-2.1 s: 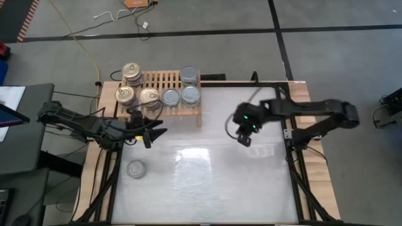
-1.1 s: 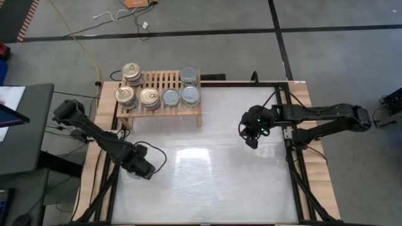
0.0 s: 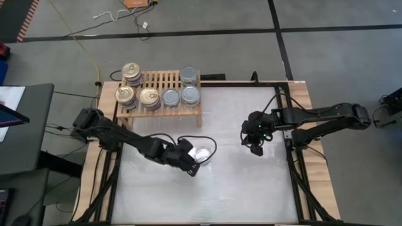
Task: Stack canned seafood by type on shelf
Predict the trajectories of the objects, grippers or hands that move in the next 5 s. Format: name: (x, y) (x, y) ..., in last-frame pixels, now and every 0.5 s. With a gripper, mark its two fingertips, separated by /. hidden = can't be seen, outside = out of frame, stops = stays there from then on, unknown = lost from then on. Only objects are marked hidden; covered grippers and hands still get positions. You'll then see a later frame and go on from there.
silver seafood can: (202, 156) (214, 150) (214, 150) (214, 150) (214, 150) (214, 150) (214, 150) (214, 151) (215, 153) (219, 153) (223, 153)
robot's left gripper: (191, 159)/(195, 162) (191, 155)/(196, 157) (196, 146)/(200, 149) (203, 145)/(206, 148) (203, 143)/(206, 146) (203, 144)/(207, 146) (202, 145)/(206, 147) (202, 145)/(206, 147) (202, 145)/(206, 146) (203, 144)/(207, 145) (201, 145)/(209, 148)
robot's right gripper: (241, 144)/(241, 144) (245, 137)/(245, 137) (250, 143)/(251, 143) (240, 135)/(241, 135) (226, 143)/(229, 142) (220, 150)/(223, 149) stops

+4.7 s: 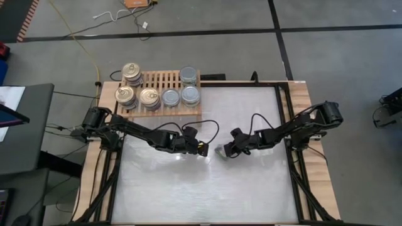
silver seafood can: (222, 152) (224, 153) (226, 155) (219, 158) (210, 161) (211, 160) (211, 160) (211, 160) (209, 161) (207, 161) (205, 161)
robot's left gripper: (202, 144)/(207, 145) (200, 148)/(210, 151) (196, 151)/(206, 154) (196, 152)/(204, 157) (188, 157)/(195, 164) (188, 163)/(193, 172) (196, 162)/(199, 167) (197, 155)/(203, 160) (196, 157)/(202, 161) (193, 161)/(199, 165) (194, 161)/(200, 164)
robot's right gripper: (222, 150)/(223, 150) (222, 149)/(223, 149) (235, 143)/(235, 143) (220, 163)/(220, 163) (218, 157)/(219, 156) (216, 160)/(221, 158) (216, 159)/(221, 158) (217, 157)/(220, 156) (214, 161)/(218, 160) (211, 159)/(214, 158) (210, 159)/(213, 158)

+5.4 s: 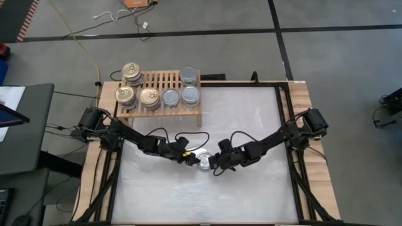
robot's left gripper: (193, 158)/(200, 161) (195, 160)/(202, 162) (195, 160)/(202, 161) (196, 160)/(203, 161) (198, 163)/(205, 163) (196, 165)/(203, 165) (197, 166)/(204, 166) (199, 165)/(206, 165) (205, 167)/(211, 166) stops

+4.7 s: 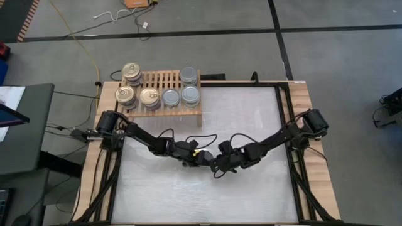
silver seafood can: (207, 159) (207, 158) (208, 147) (201, 129) (189, 120) (176, 111) (171, 104) (171, 100) (171, 99) stops
robot's left gripper: (204, 166)/(209, 166) (206, 165)/(209, 165) (209, 155)/(212, 154) (204, 133)/(206, 132) (187, 116)/(189, 114) (178, 112)/(179, 109) (179, 105)/(179, 101) (179, 101)/(179, 96) (179, 100)/(179, 95) stops
robot's right gripper: (213, 160)/(214, 160) (220, 157)/(221, 156) (240, 152)/(240, 152) (239, 151)/(238, 150) (239, 151)/(239, 151) stops

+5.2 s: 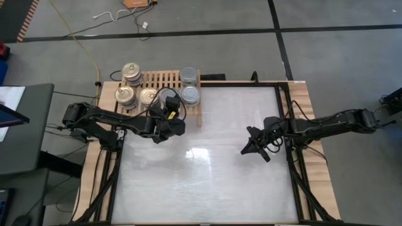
silver seafood can: (170, 97) (169, 97) (169, 97) (170, 98) (171, 98) (172, 99) (176, 94) (181, 89) (184, 92) stops
robot's left gripper: (177, 98)/(178, 94) (177, 97)/(177, 92) (177, 97)/(177, 92) (179, 98)/(179, 93) (179, 98)/(179, 93) (180, 99)/(180, 94) (180, 99)/(180, 94) (185, 92)/(188, 88) (188, 96)/(193, 94) (184, 94)/(188, 93) (178, 89)/(182, 89)
robot's right gripper: (241, 153)/(241, 153) (241, 153)/(241, 153) (242, 154)/(241, 154) (242, 154)/(241, 154) (242, 154)/(241, 154) (242, 155)/(242, 155) (242, 156)/(242, 156) (242, 156)/(242, 156) (237, 147)/(237, 147) (235, 142)/(235, 142) (231, 126)/(231, 126)

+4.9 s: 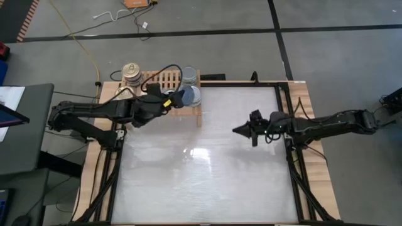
silver seafood can: (185, 95) (179, 90) (175, 87) (177, 89) (178, 90) (178, 92) (177, 95) (178, 94) (179, 94) (178, 90) (174, 91)
robot's left gripper: (179, 90)/(183, 90) (171, 83)/(174, 82) (168, 83)/(171, 81) (169, 82)/(172, 80) (171, 84)/(173, 83) (173, 86)/(177, 85) (172, 87)/(177, 87) (168, 85)/(173, 85) (164, 84)/(169, 85) (162, 86)/(168, 86) (161, 88)/(167, 89)
robot's right gripper: (232, 131)/(232, 131) (203, 107)/(202, 103) (183, 101)/(180, 99) (182, 97)/(181, 95) (183, 90)/(181, 88) (183, 89)/(182, 88) (183, 92)/(181, 91) (184, 91)/(183, 90) (185, 90)/(185, 89) (182, 84)/(185, 83) (175, 90)/(179, 88)

